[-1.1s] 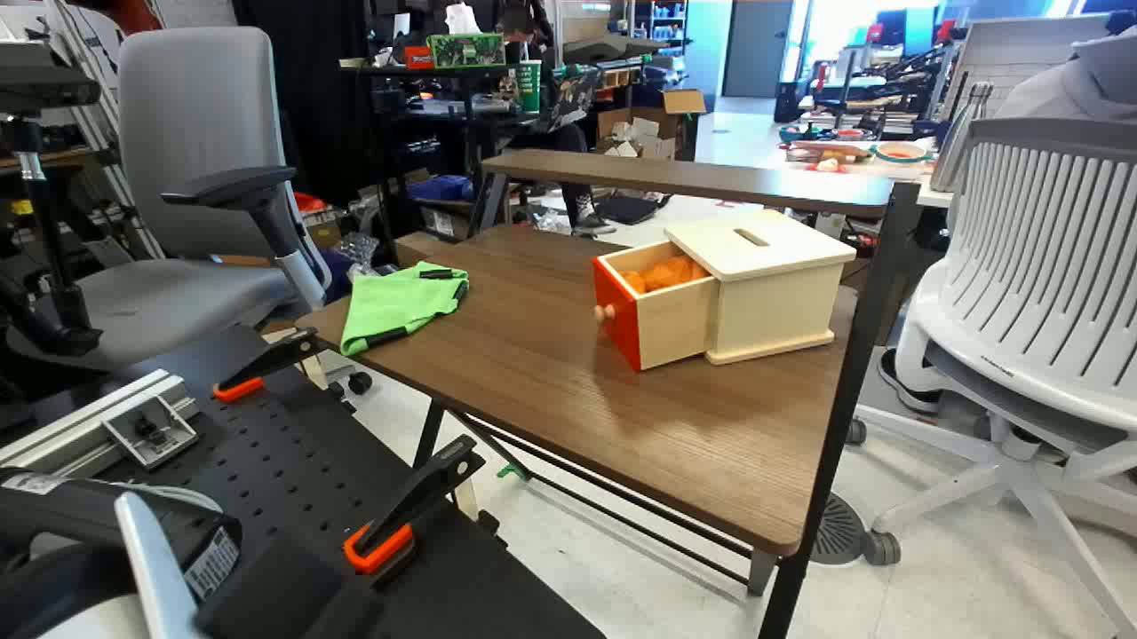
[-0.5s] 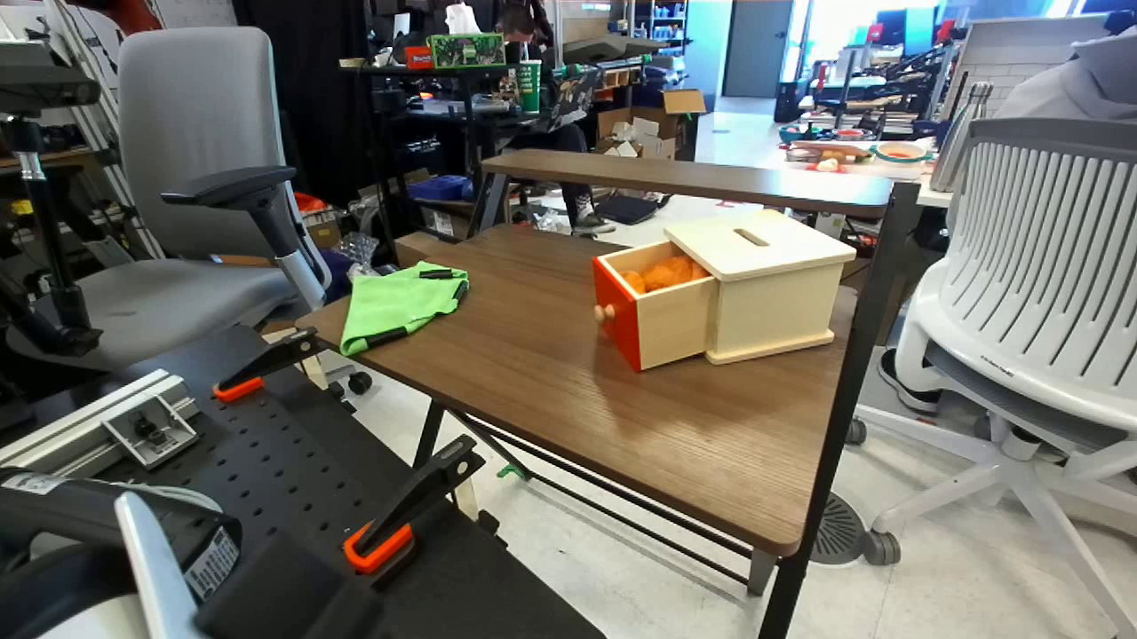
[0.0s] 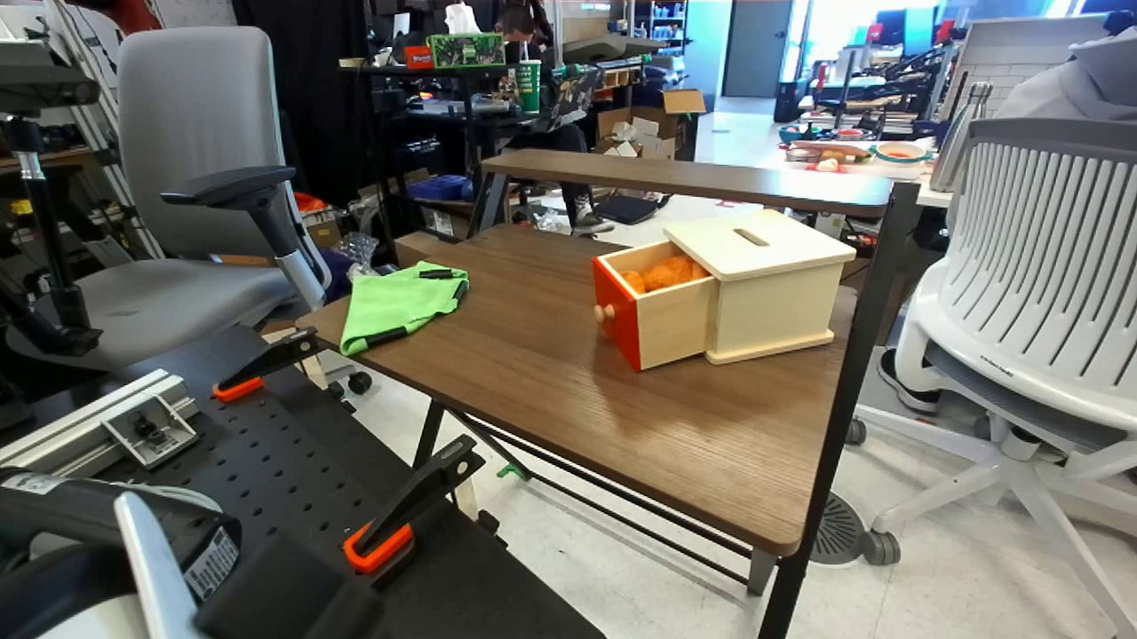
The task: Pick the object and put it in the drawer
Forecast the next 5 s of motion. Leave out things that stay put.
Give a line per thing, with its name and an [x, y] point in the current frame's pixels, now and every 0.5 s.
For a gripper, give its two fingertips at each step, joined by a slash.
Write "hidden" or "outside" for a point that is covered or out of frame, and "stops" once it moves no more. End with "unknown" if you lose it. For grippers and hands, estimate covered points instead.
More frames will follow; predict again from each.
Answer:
yellow-orange oblong toy: hidden hidden hidden hidden hidden hidden hidden hidden hidden [615, 282] [592, 261]
gripper: outside [425, 39]/[399, 23] [510, 118]/[487, 101] [551, 177]/[528, 160] [581, 209]/[550, 196] [619, 242]/[583, 228] [632, 268]/[595, 254] [637, 274]/[600, 260] [636, 286]/[600, 272] [634, 286]/[614, 278] [609, 264]/[594, 259]

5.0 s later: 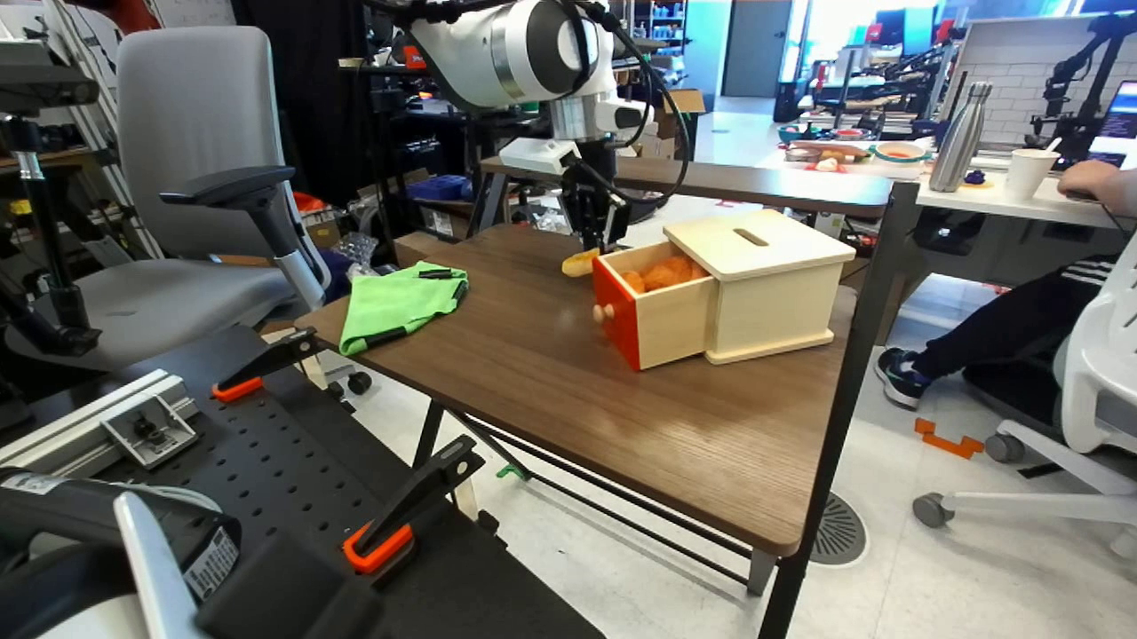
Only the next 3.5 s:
yellow-orange oblong toy: [592, 261] [566, 199] [608, 172] [653, 205] [638, 234] [639, 253] [643, 259] [647, 264]
gripper: [609, 264]/[594, 259] [582, 203]/[569, 197] [628, 185]/[620, 175] [676, 219]/[673, 205] [654, 250]/[656, 236] [653, 266]/[657, 252] [658, 271]/[663, 252] [658, 270]/[667, 235]

